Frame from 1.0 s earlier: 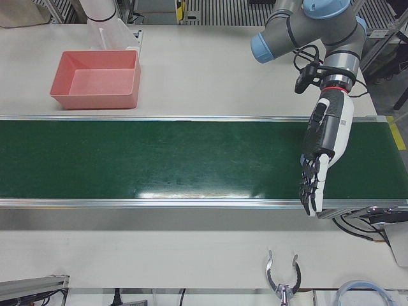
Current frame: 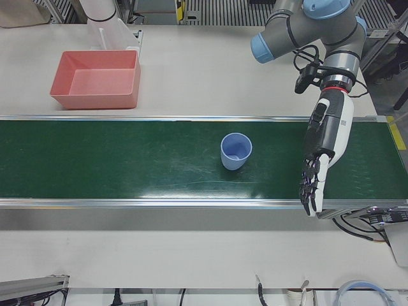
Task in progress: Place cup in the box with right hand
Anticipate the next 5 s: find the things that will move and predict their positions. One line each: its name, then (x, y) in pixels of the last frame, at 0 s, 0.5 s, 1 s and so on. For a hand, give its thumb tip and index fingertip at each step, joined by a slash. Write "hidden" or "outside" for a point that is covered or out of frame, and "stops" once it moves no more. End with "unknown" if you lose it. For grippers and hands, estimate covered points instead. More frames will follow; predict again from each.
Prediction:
blue plastic cup: (236, 151) (200, 151) (164, 151) (129, 150) (96, 150) (61, 150) (34, 150) hidden hidden hidden hidden

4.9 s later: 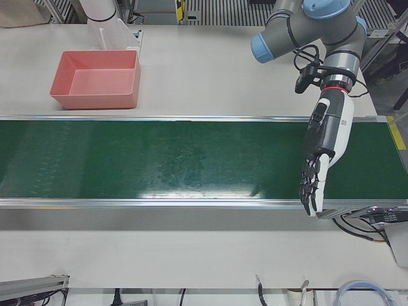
blue plastic cup: hidden hidden hidden hidden hidden (15, 49) (45, 44) (58, 42) (68, 49) (72, 70) (77, 90)
left robot hand: outside outside outside outside outside outside (39, 32)/(57, 49) (56, 25)/(69, 51) (65, 20)/(76, 53) outside outside

